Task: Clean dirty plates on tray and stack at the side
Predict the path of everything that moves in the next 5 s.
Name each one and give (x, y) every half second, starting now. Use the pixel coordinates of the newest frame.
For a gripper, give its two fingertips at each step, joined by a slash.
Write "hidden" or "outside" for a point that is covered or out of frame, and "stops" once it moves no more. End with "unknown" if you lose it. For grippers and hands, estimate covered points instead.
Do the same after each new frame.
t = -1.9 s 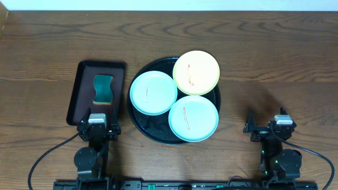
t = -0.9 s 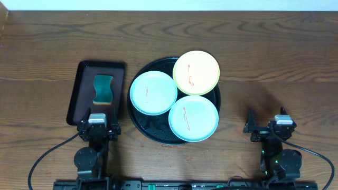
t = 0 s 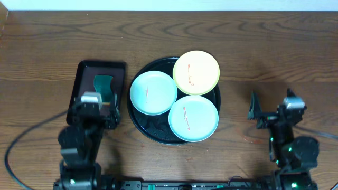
robot's left gripper: (91, 92)/(114, 93) (93, 79)/(115, 80) (93, 74)/(115, 74) (93, 73)/(115, 73) (86, 75)/(109, 74) (83, 80)/(104, 77) (83, 80)/(104, 78) (83, 80)/(104, 77) (82, 76)/(103, 74) (92, 87)/(107, 85) (101, 93)/(108, 91)
robot's right gripper: (253, 91)/(285, 89) (245, 72)/(275, 67) (228, 61)/(253, 57) (198, 61)/(219, 63) (175, 73)/(192, 73) (169, 86)/(176, 86) (173, 93)/(179, 92) (176, 92)/(176, 92) stops

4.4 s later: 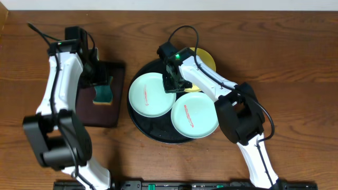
green and yellow sponge: (103, 90) (103, 90) (104, 89) (104, 89) (105, 89) (102, 86) (97, 78) (108, 79) (135, 84) (143, 95) (142, 96)
robot's left gripper: (90, 85)/(106, 83) (100, 93)/(109, 91) (103, 90)/(104, 90) (96, 88)/(109, 85) (98, 91)/(111, 88) (103, 90)/(105, 90) (94, 77)/(95, 76) (107, 76)/(109, 75) (136, 84)/(138, 84) (145, 95)/(146, 95) (150, 88)/(152, 88)

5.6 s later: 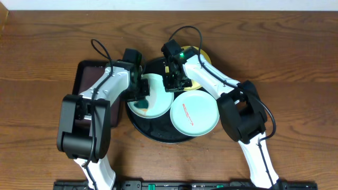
green and yellow sponge: (141, 98) (151, 93) (140, 89) (147, 90) (149, 91) (135, 89) (124, 82) (117, 81) (111, 78) (105, 78) (104, 78)
mint green plate: (151, 96) (150, 96) (149, 96) (149, 96) (149, 96) (149, 96) (148, 96) (152, 92) (164, 85) (166, 79) (165, 71)
robot's left gripper: (142, 99)/(144, 98) (152, 93)/(153, 93) (138, 89)/(139, 89) (150, 105)/(151, 105) (147, 88)/(148, 88) (130, 92)/(131, 92) (118, 79)/(120, 78) (114, 79)/(116, 78) (103, 76)/(105, 76) (99, 77)/(101, 76) (99, 77)/(101, 76)
robot's right gripper: (172, 91)/(172, 91) (172, 91)/(172, 91) (171, 91)/(171, 91) (170, 91)/(170, 91) (171, 91)/(171, 91) (171, 91)/(171, 91) (169, 94)/(169, 94) (175, 83)/(175, 83) (188, 77)/(188, 77) (183, 69)/(183, 69) (174, 62)/(174, 62)

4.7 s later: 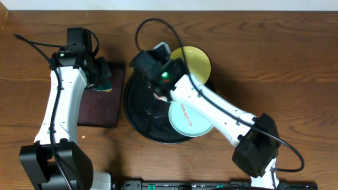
green and yellow sponge: (104, 78) (104, 78) (104, 78) (104, 78) (104, 78) (104, 78) (104, 78) (106, 78) (112, 78) stops
mint green plate: (167, 77) (164, 69) (160, 72) (181, 59) (247, 59) (260, 73) (248, 90) (246, 93) stops
robot's left gripper: (99, 77)/(101, 76) (99, 77)/(101, 76) (99, 77)/(101, 76) (99, 77)/(101, 76) (99, 77)/(101, 76) (99, 77)/(101, 76) (99, 77)/(101, 76) (100, 77)/(102, 76) (111, 76)/(112, 75) stops
robot's right gripper: (179, 68)/(179, 68) (175, 59)/(175, 59) (174, 63)/(174, 63) (197, 54)/(197, 54) (286, 60)/(286, 60) (283, 85)/(283, 85) (270, 98)/(270, 98) (264, 91)/(270, 93) (226, 96)/(232, 97) (214, 107)/(222, 108) (218, 109)/(219, 109)

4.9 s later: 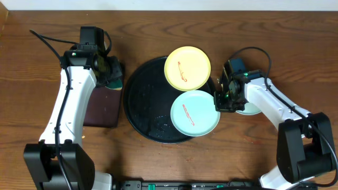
green and yellow sponge: (114, 77) (114, 77) (114, 77) (115, 77) (124, 77) (133, 85) (142, 94) (148, 97) (153, 96) (154, 98) (152, 102)
mint green plate: (195, 113) (181, 110) (166, 112) (166, 113) (166, 113) (163, 111) (159, 108) (158, 106) stops
robot's left gripper: (111, 74)/(112, 74) (111, 74)/(112, 74) (111, 74)/(112, 74) (111, 74)/(113, 74) (122, 74)/(123, 74) (127, 83)/(128, 83) (144, 92)/(145, 92) (145, 102)/(147, 102) (153, 103)/(155, 103) (156, 94)/(157, 93) (146, 109)/(148, 109)
robot's right gripper: (218, 109)/(219, 109) (203, 106)/(203, 106) (189, 110)/(189, 110) (187, 109)/(191, 109) (185, 109)/(190, 109) (184, 105)/(184, 105) (181, 105)/(181, 105) stops

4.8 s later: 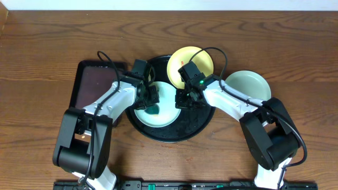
green and yellow sponge: (152, 101) (152, 104) (153, 105) (152, 104) (150, 103) (158, 103) (162, 103) (157, 103) (143, 102) (136, 93) (130, 85)
robot's left gripper: (151, 103)/(153, 102) (146, 108)/(148, 108) (156, 104)/(158, 104) (145, 101)/(146, 101) (155, 105)/(156, 105) (152, 101)/(154, 101) (152, 107)/(154, 107) (157, 103)/(158, 103) (141, 102)/(143, 102) (134, 83)/(135, 83) (127, 83)/(128, 82)

